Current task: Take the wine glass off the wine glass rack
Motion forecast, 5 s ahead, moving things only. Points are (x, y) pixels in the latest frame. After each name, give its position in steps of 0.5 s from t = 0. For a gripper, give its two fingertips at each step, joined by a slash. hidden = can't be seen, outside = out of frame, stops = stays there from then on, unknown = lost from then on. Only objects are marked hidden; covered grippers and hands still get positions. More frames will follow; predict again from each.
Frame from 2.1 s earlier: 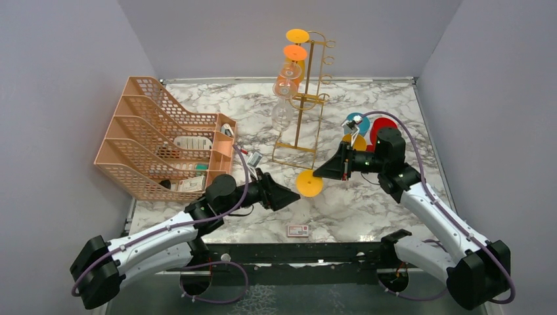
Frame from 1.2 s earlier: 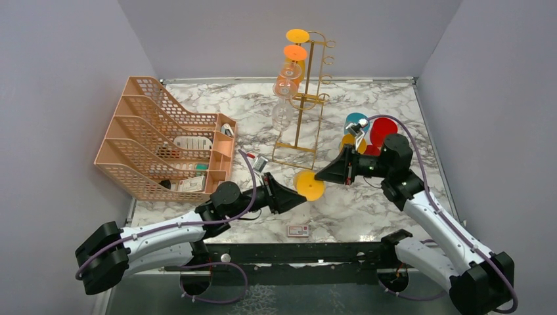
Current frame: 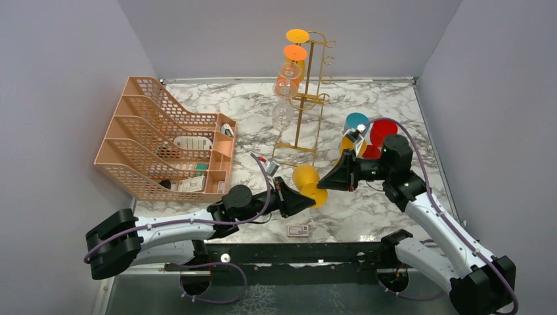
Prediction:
yellow wine glass: (309, 184) (303, 187) (305, 194) (300, 202) (301, 202) (302, 204) (305, 204) (312, 198) (334, 180) (355, 174) (366, 171)
robot's left gripper: (315, 199)/(315, 199) (303, 215)/(303, 215) (293, 227)/(293, 227) (286, 231)/(286, 231) (285, 231)/(285, 231) (284, 230)/(284, 230) (284, 225)/(282, 231) (284, 209)/(283, 227) (266, 178)/(277, 206) (260, 173)/(273, 199) (260, 173)/(273, 199)
robot's right gripper: (317, 185)/(317, 185) (321, 174)/(325, 168) (324, 169)/(332, 162) (313, 177)/(317, 173) (304, 187)/(306, 186) (305, 188)/(305, 188) (307, 190)/(307, 190) (313, 186)/(314, 185) (336, 170)/(337, 170) (359, 164)/(360, 164) (369, 163)/(370, 163)

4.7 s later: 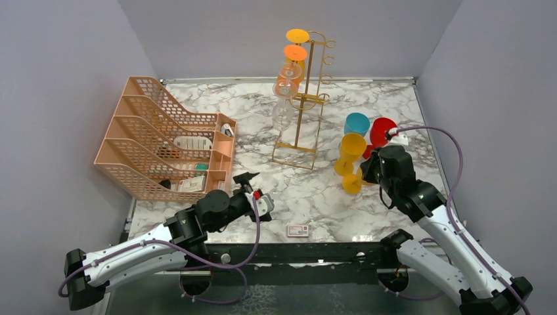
yellow wine glass: (362, 174) (369, 169) (375, 164) stops
robot's left gripper: (260, 173)/(273, 199) (259, 173)/(272, 199) (258, 173)/(271, 198) (257, 172)/(271, 198) (257, 173)/(270, 199) (256, 173)/(269, 198) (256, 173)/(269, 198) (255, 172)/(269, 197) (241, 162)/(263, 181) (222, 145)/(248, 151) (231, 128)/(253, 127)
robot's right gripper: (364, 164)/(364, 164) (370, 161)/(370, 161) (372, 153)/(373, 153) (372, 151)/(374, 152) (371, 148)/(373, 149) (371, 148)/(373, 149) (371, 145)/(374, 146) (368, 139)/(373, 140) (328, 159)/(333, 156) (322, 172)/(327, 166) (323, 176)/(328, 171)

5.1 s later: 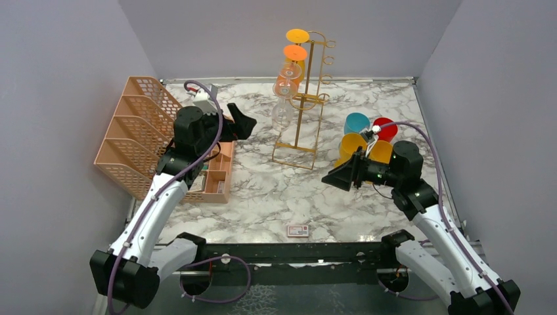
clear wine glass: (283, 106) (283, 106) (283, 106) (283, 106) (281, 104) (277, 103) (276, 101) (273, 99) (270, 97) (265, 93) (261, 91)
robot's left gripper: (234, 121)/(255, 120) (251, 87)/(265, 84) (269, 81)/(277, 79) (276, 85)/(281, 84) (277, 84)/(279, 84) (276, 82)/(277, 82) (276, 82)/(277, 81) (275, 76)/(276, 75) (273, 75)/(274, 74) (267, 74)/(268, 74) (262, 72)/(262, 72)

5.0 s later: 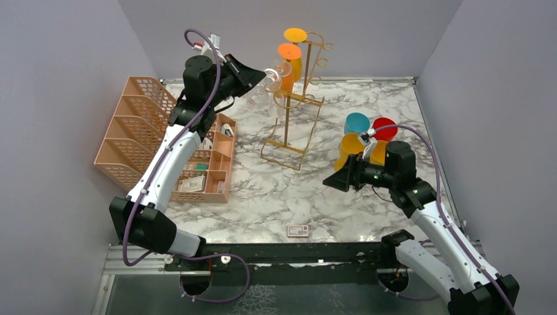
clear wine glass: (261, 90) (251, 93) (242, 117) (272, 172) (297, 191) (299, 195) (296, 194) (297, 189) stops
robot's left gripper: (262, 72)/(262, 72) (254, 69)/(255, 69) (241, 104)/(242, 103) (266, 162)/(267, 162) (295, 183)/(296, 184) (297, 187)/(297, 188) (295, 191)/(296, 192) (296, 199)/(299, 204) (302, 204)/(304, 206) (303, 203)/(303, 204) (300, 207)/(301, 208)
robot's right gripper: (324, 180)/(332, 178) (324, 180)/(332, 178) (324, 180)/(332, 177) (321, 181)/(325, 178) (317, 191)/(318, 188) (307, 198)/(307, 198) (302, 199)/(302, 199) (306, 195)/(306, 195) (307, 196)/(307, 196) (307, 199)/(307, 199) (308, 199)/(310, 191)

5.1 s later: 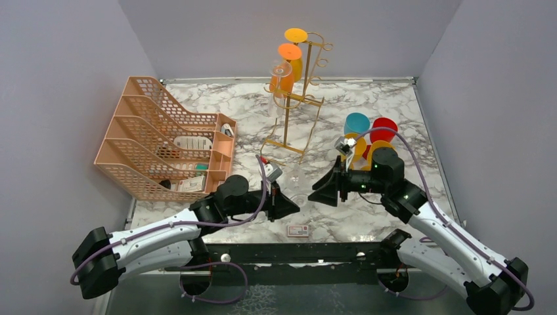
clear wine glass: (298, 186) (296, 184) (295, 191) (293, 191) (293, 193) (294, 204) (295, 211) (296, 213) (298, 210) (301, 206) (312, 199)
robot's left gripper: (300, 207)/(300, 208) (288, 212)/(288, 213) (281, 225)/(281, 225) (280, 226)/(279, 227) (278, 226)/(278, 227) (277, 231)/(276, 232) (274, 234)/(274, 235) (275, 234)/(275, 235) (275, 225)/(275, 231) (276, 219)/(275, 229) (277, 216)/(276, 227)
robot's right gripper: (309, 196)/(312, 187) (320, 177)/(330, 167) (311, 178)/(321, 171) (307, 173)/(318, 167) (294, 176)/(299, 171) (299, 189)/(300, 183) (302, 199)/(302, 195) (305, 203)/(305, 202) (307, 202)/(307, 201) (309, 199)/(309, 198) (313, 191)/(314, 190)

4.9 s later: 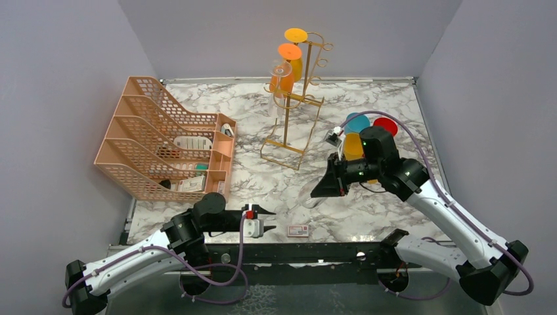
clear wine glass: (310, 201) (327, 187) (336, 178) (335, 175) (334, 171) stops
robot's left gripper: (277, 216)/(276, 227) (276, 202)/(278, 232) (246, 159)/(266, 176) (224, 149)/(248, 157) (224, 149)/(248, 157) (224, 149)/(248, 157) (224, 149)/(248, 157) (224, 149)/(248, 158) (224, 149)/(248, 158) (224, 150)/(248, 158) (230, 124)/(254, 131)
robot's right gripper: (312, 193)/(312, 192) (320, 181)/(321, 181) (331, 176)/(332, 176) (333, 173)/(334, 172) (330, 167)/(331, 167) (328, 164)/(331, 163) (328, 162)/(331, 161) (327, 162)/(332, 161) (323, 162)/(336, 157) (317, 174)/(329, 165) (313, 187)/(317, 176)

